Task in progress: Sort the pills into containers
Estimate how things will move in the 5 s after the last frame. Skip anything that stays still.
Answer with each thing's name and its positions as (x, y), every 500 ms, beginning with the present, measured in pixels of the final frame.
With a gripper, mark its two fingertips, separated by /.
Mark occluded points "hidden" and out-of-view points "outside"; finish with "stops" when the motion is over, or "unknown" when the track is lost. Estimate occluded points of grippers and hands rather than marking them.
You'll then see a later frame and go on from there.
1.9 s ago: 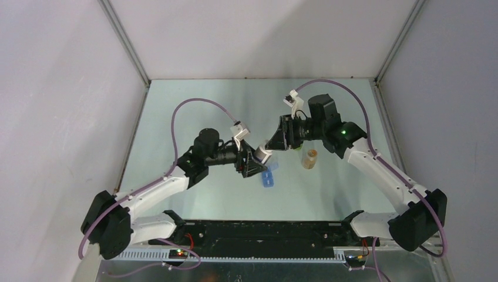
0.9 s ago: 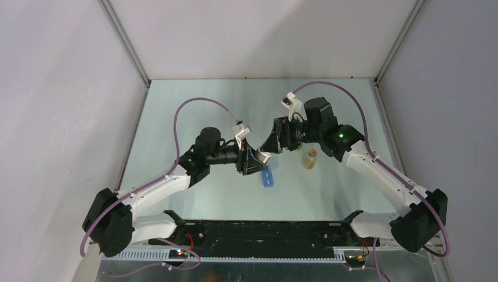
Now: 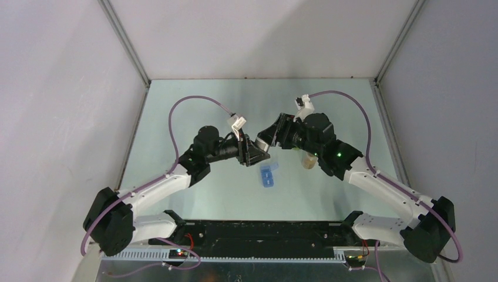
white pill bottle with blue label: (261, 146) (263, 148) (262, 148) (258, 145) (259, 141) (263, 138) (268, 138) (266, 134) (264, 135) (268, 138) (272, 139)
white bottle cap: (265, 139) (269, 141) (267, 142) (264, 138) (266, 134) (270, 131) (275, 130) (274, 127) (271, 128) (276, 131) (279, 133)
robot's left gripper: (264, 149)/(269, 154) (264, 150)/(269, 155) (268, 156)/(270, 164) (256, 151)/(262, 159) (261, 143)/(268, 150) (264, 140)/(270, 147) (274, 143)/(277, 152) (266, 136)/(272, 146) (263, 137)/(269, 145) (269, 140)/(275, 148) (273, 146)/(277, 154)
robot's right gripper: (259, 134)/(270, 135) (263, 135)/(269, 134) (270, 151)/(275, 138) (262, 131)/(277, 130) (260, 128)/(274, 129) (265, 126)/(270, 126) (276, 132)/(277, 127) (272, 113)/(286, 115) (267, 124)/(273, 127) (275, 128)/(279, 128) (277, 128)/(285, 127)

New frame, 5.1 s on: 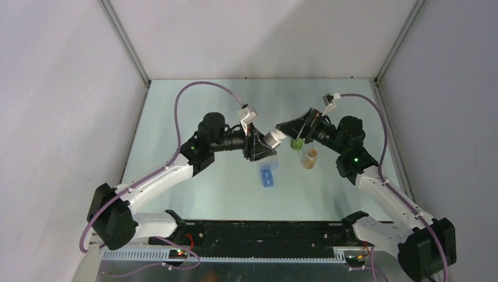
robot's right gripper: (277, 125)/(285, 126) (274, 124)/(281, 127) (277, 133)/(279, 131) (272, 123)/(282, 122) (273, 125)/(281, 127) (273, 132)/(279, 128) (266, 128)/(277, 126) (269, 124)/(275, 125) (277, 133)/(279, 130) (278, 131)/(282, 125) (275, 123)/(285, 126)

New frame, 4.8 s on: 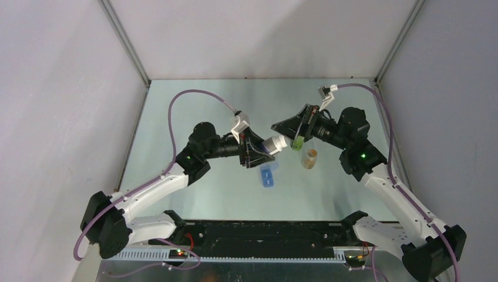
white pill bottle with blue label: (273, 145) (270, 138) (268, 135) (268, 138) (270, 146) (266, 145) (256, 143) (250, 138) (250, 138) (251, 140) (254, 145)
white bottle cap: (283, 141) (279, 132) (278, 129) (277, 132) (283, 131) (291, 123) (303, 150) (322, 171) (328, 179) stops
robot's left gripper: (272, 147)/(275, 157) (269, 139)/(273, 148) (268, 136)/(273, 145) (269, 138)/(273, 147) (269, 148)/(271, 159) (265, 147)/(268, 157) (255, 143)/(260, 153) (249, 138)/(256, 147) (248, 138)/(255, 147) (248, 138)/(256, 147) (256, 147)/(261, 158)
robot's right gripper: (273, 125)/(283, 124) (275, 122)/(285, 128) (274, 122)/(279, 126) (275, 127)/(278, 126) (282, 134)/(283, 130) (289, 120)/(293, 118) (301, 144)/(309, 146) (323, 167)/(331, 171) (324, 175)/(334, 181) (317, 156)/(334, 163) (271, 148)/(284, 146)

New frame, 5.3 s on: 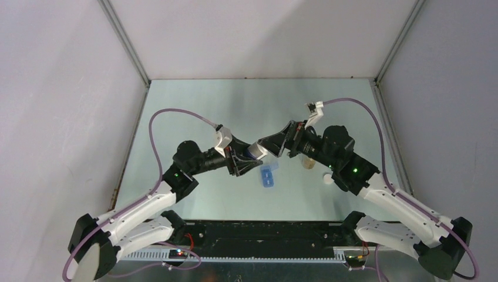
white pill bottle with blue label: (257, 150) (261, 146) (262, 146) (264, 148) (265, 150) (264, 148) (264, 145) (265, 149) (262, 158) (258, 167) (258, 167)
robot's left gripper: (258, 149)/(262, 160) (261, 146)/(265, 157) (255, 138)/(264, 158) (256, 141)/(264, 159) (261, 151)/(265, 162) (260, 150)/(264, 161) (259, 146)/(263, 156) (258, 151)/(263, 161) (254, 159)/(260, 168) (249, 169)/(255, 178) (249, 169)/(255, 177)
robot's right gripper: (259, 140)/(272, 138) (254, 144)/(262, 143) (260, 142)/(265, 140) (259, 146)/(265, 143) (259, 150)/(265, 146) (258, 149)/(264, 145) (263, 143)/(276, 139) (284, 131)/(298, 132) (291, 133)/(307, 136) stops

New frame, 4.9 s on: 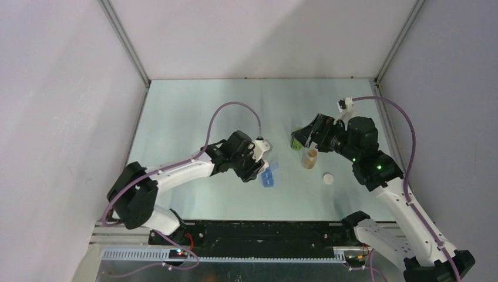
robot's right gripper: (293, 133)/(310, 136) (296, 133)/(312, 137) (298, 135)/(314, 139) (298, 138)/(314, 142) (298, 137)/(314, 141) (299, 139)/(315, 143) stops

